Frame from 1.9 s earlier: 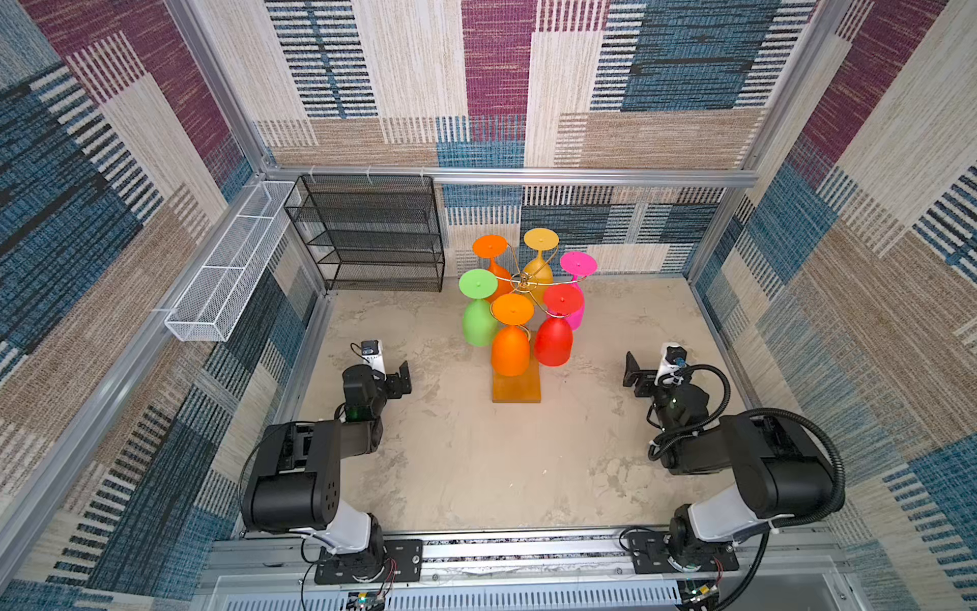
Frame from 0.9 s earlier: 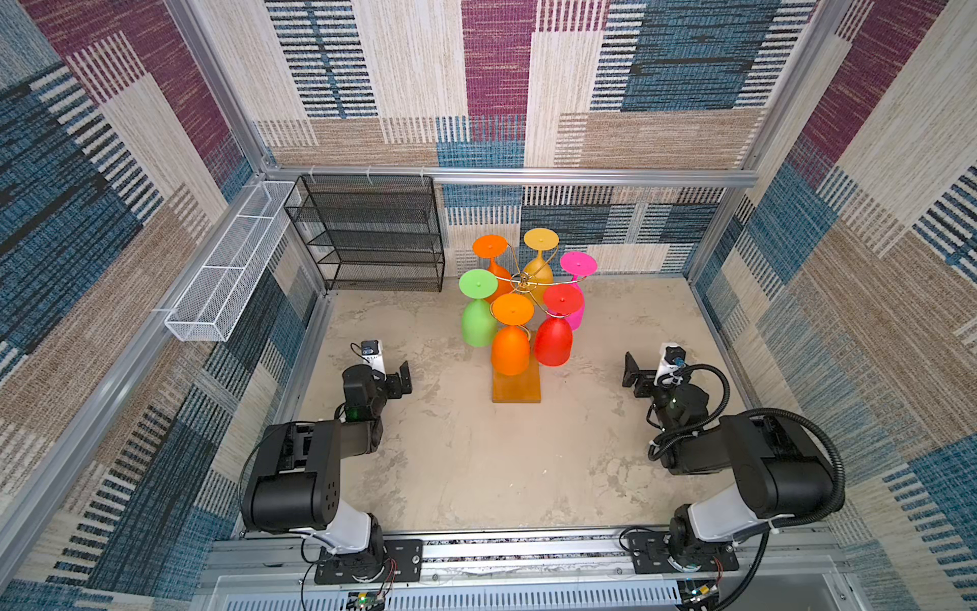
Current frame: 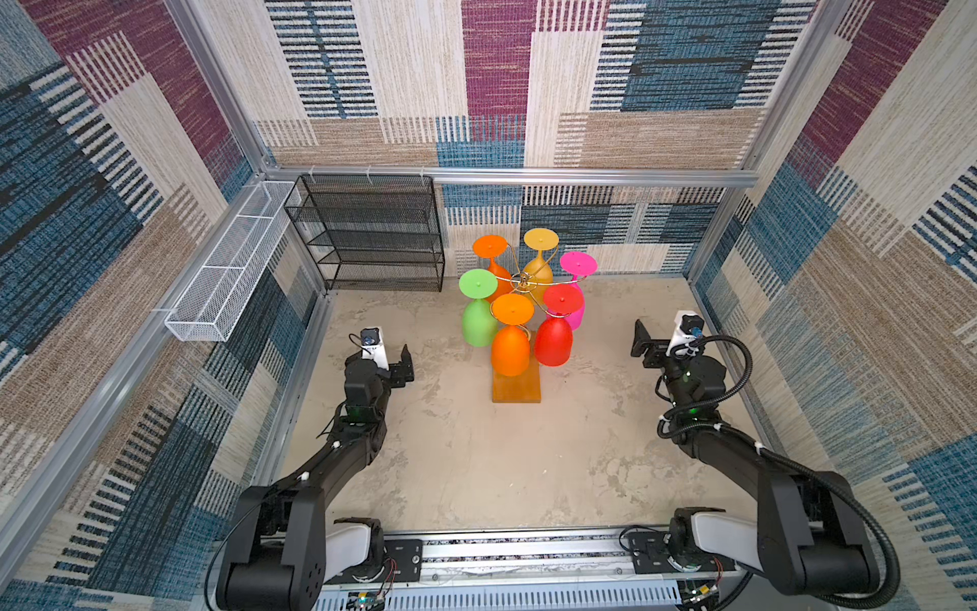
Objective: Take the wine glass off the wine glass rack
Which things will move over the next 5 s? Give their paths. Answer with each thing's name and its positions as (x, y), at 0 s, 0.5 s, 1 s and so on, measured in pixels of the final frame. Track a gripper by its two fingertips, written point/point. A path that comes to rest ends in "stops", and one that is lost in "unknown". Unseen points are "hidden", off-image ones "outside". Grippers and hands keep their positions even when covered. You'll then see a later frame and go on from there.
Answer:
pink wine glass: (571, 298) (571, 298) (571, 298) (571, 298) (566, 296) (571, 291) (579, 288) (579, 285) (577, 290) (564, 285) (562, 279)
robot's left gripper: (367, 349)/(404, 347) (384, 322)/(421, 318) (390, 322)/(427, 323) (398, 328)/(434, 330) stops
robot's right gripper: (638, 322)/(680, 323) (634, 244)/(661, 249) (594, 257)/(606, 266) (586, 259)/(595, 267) (584, 255)/(591, 262) (586, 255)/(588, 257) (589, 253)/(589, 254) (594, 248)/(594, 248) (594, 256)/(594, 257) (577, 252)/(577, 253) (575, 245)/(575, 245)

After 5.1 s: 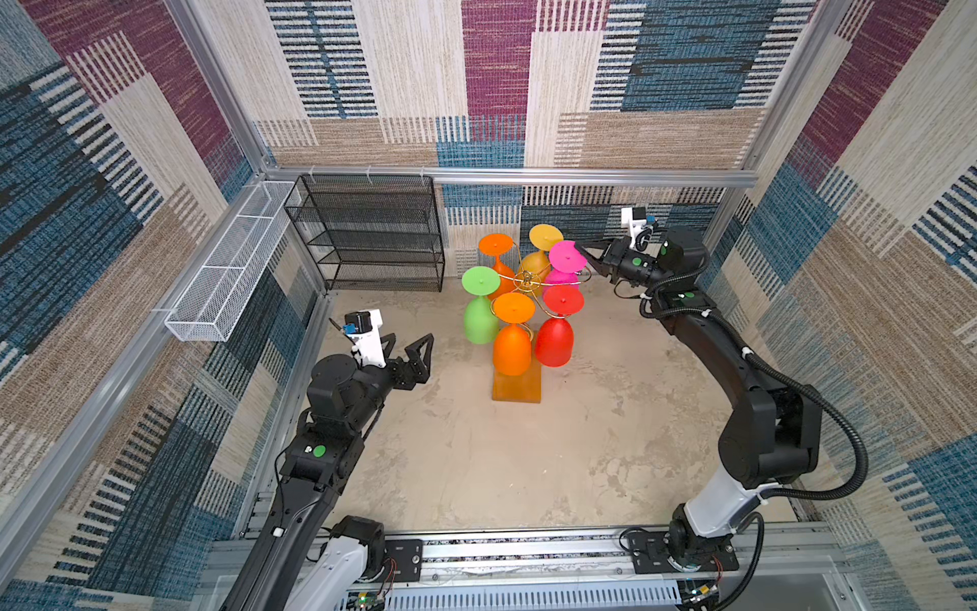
pink wine glass: (562, 278) (609, 280) (663, 253) (616, 239) (568, 251) (550, 260) (538, 268) (538, 271) (551, 292) (584, 360) (548, 428)
robot's left gripper: (396, 336)/(432, 337) (396, 336)/(432, 337) (418, 304)/(449, 310) (488, 250)/(491, 267) (509, 265)/(514, 286) (522, 276)/(528, 297) (524, 284)/(527, 294) (523, 291)/(524, 292) (537, 302)/(538, 304) (569, 382)/(569, 384) (545, 438)/(545, 440)
robot's right gripper: (577, 244)/(577, 245) (620, 246)/(620, 247) (700, 226)/(700, 226) (677, 226)/(676, 225) (631, 237)/(630, 237) (607, 243)/(606, 243) (598, 240)/(597, 241) (611, 239)/(601, 243) (683, 223)/(665, 222) (696, 226)/(715, 238) (690, 234)/(714, 247)

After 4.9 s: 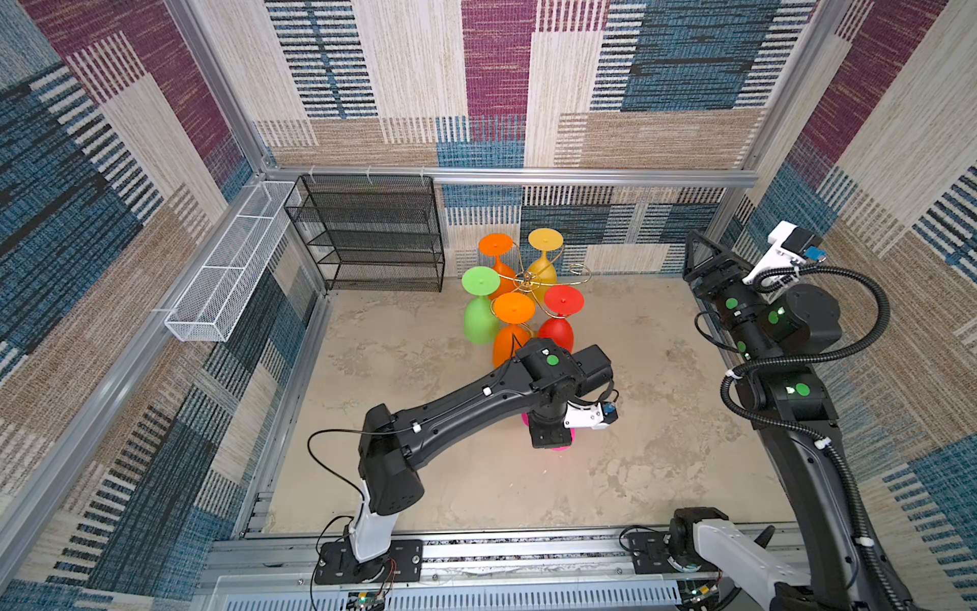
robot's left gripper: (547, 435)/(548, 437) (539, 445)/(539, 447) (539, 441)/(540, 450) (553, 419)/(554, 436) (456, 322)/(477, 343) (402, 288)/(434, 300) (417, 287)/(447, 300) stops
robot's right gripper: (692, 233)/(715, 246) (678, 236)/(702, 248) (673, 238)/(696, 249) (646, 254)/(663, 263) (605, 278)/(614, 281) (577, 292)/(587, 296) (571, 292)/(578, 295) (568, 292)/(571, 294) stops

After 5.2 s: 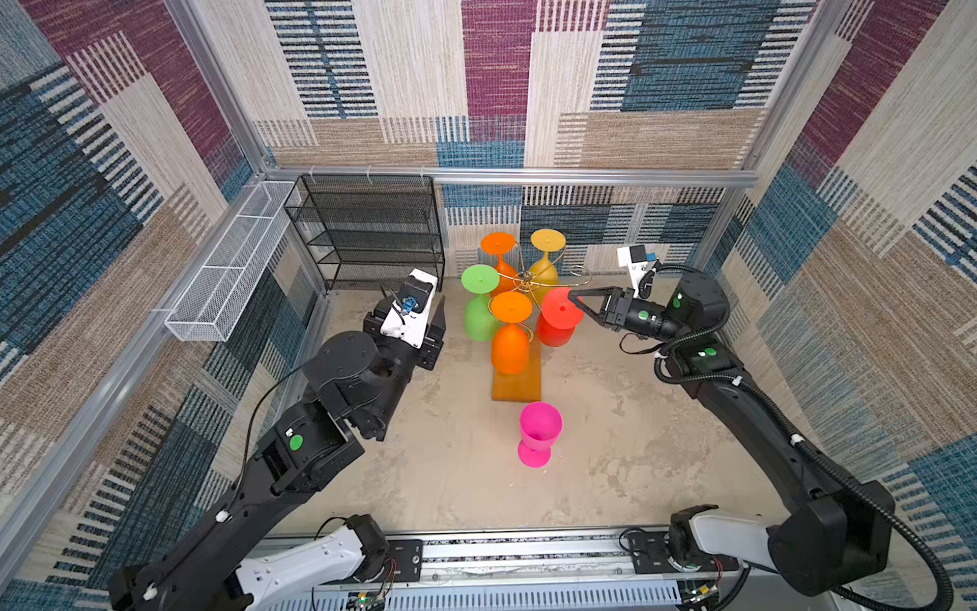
red wine glass: (556, 319) (552, 319) (549, 314) (555, 306) (579, 305) (626, 309) (633, 263) (601, 244) (564, 258) (556, 264) (563, 259)
robot's left gripper: (414, 286)/(443, 298) (417, 286)/(445, 298) (419, 286)/(447, 298) (425, 287)/(452, 300) (428, 288)/(456, 300) (438, 279)/(476, 297) (461, 274)/(489, 287) (508, 273)/(519, 291) (515, 268)/(521, 288) (515, 270)/(520, 291) (508, 280)/(516, 302)
robot's right gripper: (569, 295)/(569, 295) (562, 297)/(562, 297) (559, 287)/(559, 288) (560, 277)/(560, 277) (588, 276)/(588, 277) (639, 283)/(640, 283) (662, 248)/(662, 248) (651, 239)/(650, 239) (621, 244)/(619, 244) (618, 249)/(616, 249) (633, 246)/(631, 246)

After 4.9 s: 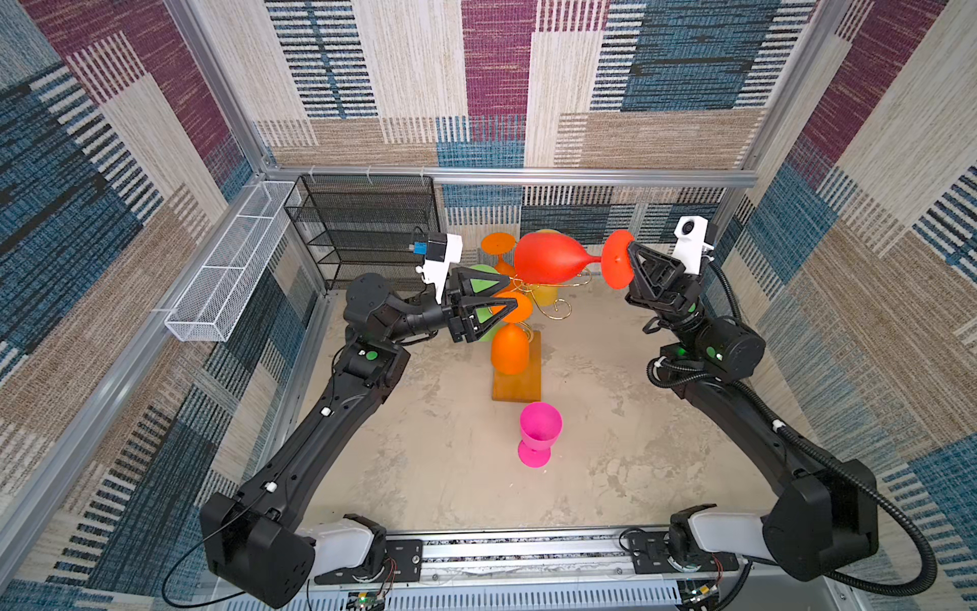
red wine glass: (565, 258) (556, 265) (551, 268) (550, 273) (550, 276) (514, 315) (476, 378) (466, 417) (487, 426) stops
robot's left gripper: (508, 279)/(515, 302) (514, 279)/(521, 300) (530, 284)/(533, 299) (532, 288)/(533, 294) (528, 293)/(528, 294) (504, 318)/(505, 319) (463, 399)/(464, 401) (467, 427)/(468, 428) (495, 435)/(496, 437) (497, 437)/(500, 442) (501, 410)/(514, 427)
robot's right gripper: (630, 246)/(628, 246) (630, 248)/(629, 248) (617, 248)/(615, 249) (613, 252)/(609, 254) (643, 255)/(609, 265) (709, 237)/(709, 236) (675, 247)/(695, 256) (650, 247)/(672, 256) (638, 258)/(660, 266) (633, 260)/(654, 267) (633, 257)/(653, 262)

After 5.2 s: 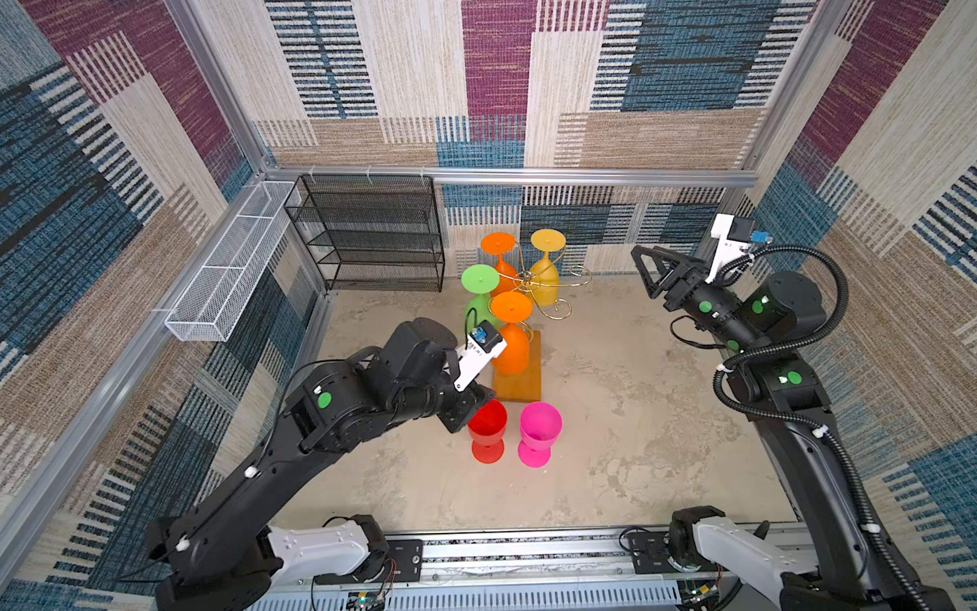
robot's left gripper: (477, 377)/(493, 396) (435, 313)/(462, 325) (435, 311)/(462, 323) (438, 318)/(464, 331) stops
robot's right gripper: (633, 250)/(650, 250) (547, 284)/(556, 284) (554, 251)/(569, 254) (562, 239)/(579, 245) (559, 225)/(576, 233) (554, 226)/(568, 234) (552, 233)/(563, 239) (553, 234)/(562, 239) (551, 231)/(560, 236) (549, 233)/(556, 238) (546, 235)/(552, 239)

